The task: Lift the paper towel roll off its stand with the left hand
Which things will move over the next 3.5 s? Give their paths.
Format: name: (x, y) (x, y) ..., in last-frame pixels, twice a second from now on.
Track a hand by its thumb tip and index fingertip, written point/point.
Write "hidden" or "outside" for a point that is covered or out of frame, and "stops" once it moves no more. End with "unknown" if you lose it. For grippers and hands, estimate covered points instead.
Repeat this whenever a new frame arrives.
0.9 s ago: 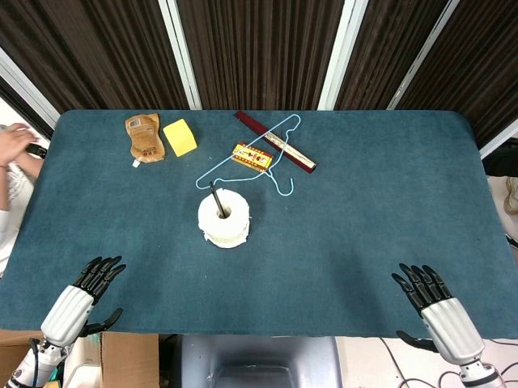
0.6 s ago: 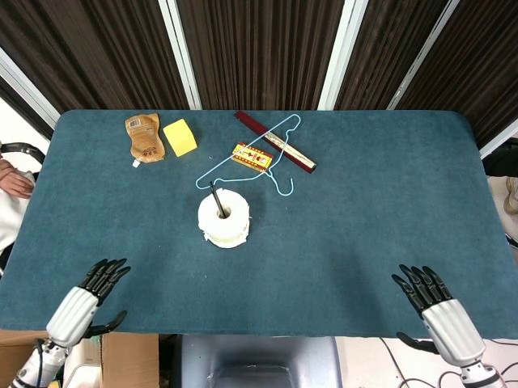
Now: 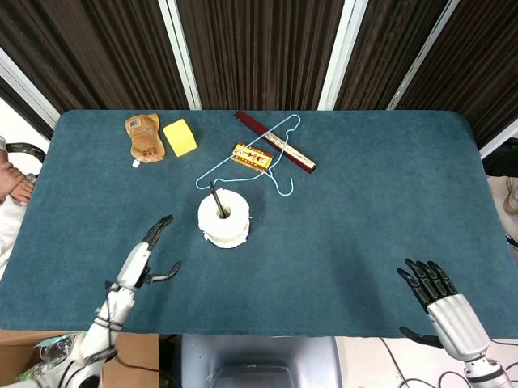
white paper towel roll: (224, 218) (225, 218) (231, 218) (223, 203) (219, 167) (153, 160) (162, 203) (167, 229)
black wire towel stand: (224, 217) (225, 218) (230, 219) (227, 210) (240, 205) stops
left robot hand: (180, 263)/(172, 218) (210, 240)/(200, 200) (228, 238)/(218, 196) (221, 221)/(207, 180) (215, 196)/(193, 142) (152, 190)/(126, 137) (158, 229)/(143, 181) (162, 252)/(154, 207)
right robot hand: (401, 328)/(397, 269) (408, 323)/(410, 263) (414, 323)/(418, 261) (413, 325)/(416, 264) (406, 327)/(406, 266) (408, 327)/(407, 266) (403, 330)/(400, 270) (400, 332)/(396, 273)

